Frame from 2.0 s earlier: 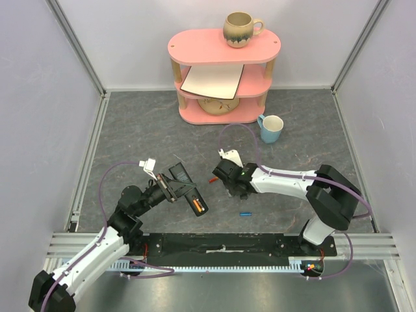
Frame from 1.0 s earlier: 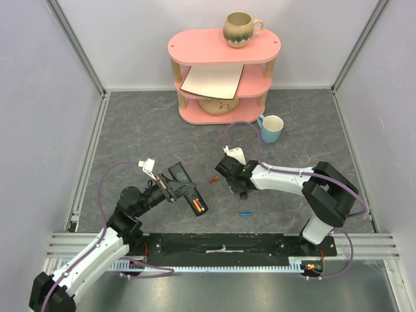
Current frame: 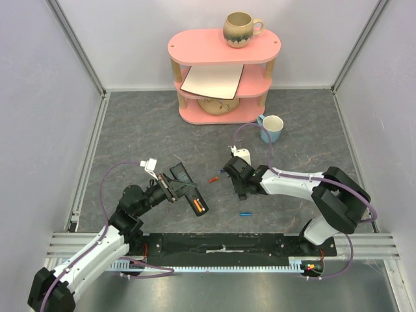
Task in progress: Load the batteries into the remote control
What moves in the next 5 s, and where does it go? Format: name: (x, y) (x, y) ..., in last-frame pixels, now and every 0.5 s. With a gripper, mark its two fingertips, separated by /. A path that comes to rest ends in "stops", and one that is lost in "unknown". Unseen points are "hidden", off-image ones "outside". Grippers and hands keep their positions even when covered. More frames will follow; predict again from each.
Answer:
black remote control: (189, 189) (191, 189) (194, 185) (196, 179) (199, 173) stops
black battery cover: (242, 194) (240, 192) (235, 190) (228, 189) (220, 188) (218, 187) stops
robot's left gripper: (195, 184)/(196, 184) (196, 184)/(197, 184) (202, 176)/(203, 175) (204, 169)/(205, 168) stops
robot's right gripper: (237, 188)/(243, 187) (240, 193)/(245, 192) (222, 177)/(227, 175) (211, 175)/(215, 172) (208, 178)/(212, 174) (208, 176)/(212, 172) (208, 177)/(213, 173) stops

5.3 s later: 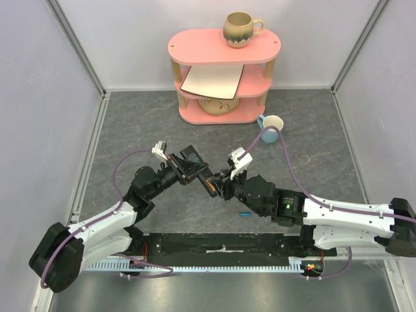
black remote control: (201, 172) (202, 172) (203, 171) (201, 175) (195, 183) (195, 184) (196, 185) (196, 187) (196, 187) (198, 185) (200, 180)
black battery cover: (218, 188) (219, 186) (222, 183) (234, 184) (252, 189) (251, 188) (250, 188) (250, 188) (250, 188) (250, 188) hidden
robot's left gripper: (207, 165)/(207, 163) (208, 166)/(208, 164) (210, 163)/(210, 161) (203, 172)/(204, 171) (200, 177)/(200, 175) (200, 179)/(201, 177) (201, 180)/(202, 178) (202, 180)/(202, 179) (202, 180)/(202, 179) (202, 181)/(202, 180) (205, 172)/(206, 171)
robot's right gripper: (210, 177)/(214, 174) (209, 174)/(214, 171) (211, 173)/(215, 170) (239, 155)/(244, 154) (248, 184)/(253, 183) (243, 183)/(252, 181) (242, 181)/(253, 177) (243, 185)/(253, 180) (245, 187)/(253, 182) (247, 185)/(251, 183) (220, 166)/(225, 163)

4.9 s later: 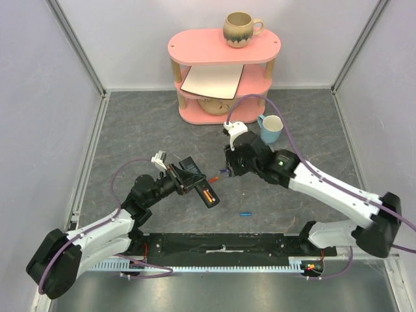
black remote control: (200, 182) (201, 176) stops
robot's left gripper: (205, 176)/(205, 175) (207, 168)/(208, 167) stops
robot's right gripper: (228, 165)/(232, 163) (214, 177)/(219, 173) (213, 182)/(218, 178) (213, 184)/(218, 180) (212, 180)/(217, 176) (213, 182)/(217, 178) stops

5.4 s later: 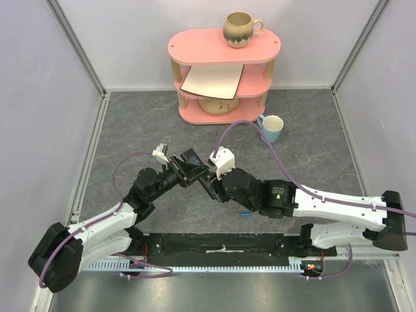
robot's right gripper: (210, 184)/(216, 179) (210, 184)/(219, 177) (209, 182)/(220, 174) (205, 183)/(219, 173) (219, 164)/(237, 158) (219, 169)/(231, 167) (211, 175)/(220, 173) (210, 179)/(218, 177) (210, 180)/(217, 178) (211, 182)/(217, 180) (212, 183)/(216, 182)

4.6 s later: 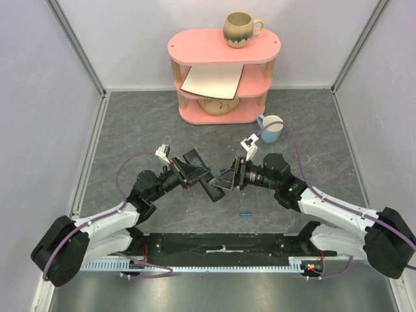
black remote control: (204, 175) (204, 175) (204, 174) (204, 174) (203, 174) (202, 173) (202, 173) (206, 170) stops
robot's right gripper: (211, 182)/(217, 180) (212, 184)/(216, 182) (212, 183)/(212, 183) (211, 182)/(219, 180) (205, 184)/(220, 173) (205, 191)/(219, 180) (209, 185)/(216, 179) (219, 184)/(226, 178) (228, 183)/(228, 183) (216, 187)/(230, 175) (216, 180)/(218, 177)

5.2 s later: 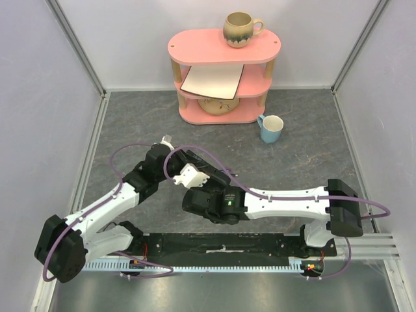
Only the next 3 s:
black remote control: (208, 168) (209, 168) (210, 168) (212, 166) (221, 167) (241, 170) (258, 173)
robot's left gripper: (205, 166)/(207, 164) (206, 166)/(208, 164) (208, 165)/(209, 163) (207, 165)/(208, 163) (189, 156)/(197, 140) (183, 169)/(188, 158) (183, 180)/(189, 167)
robot's right gripper: (217, 178)/(217, 178) (222, 177)/(232, 168) (213, 182)/(226, 169) (219, 177)/(223, 171) (224, 180)/(228, 176) (258, 179)/(263, 180) (257, 180)/(267, 183)

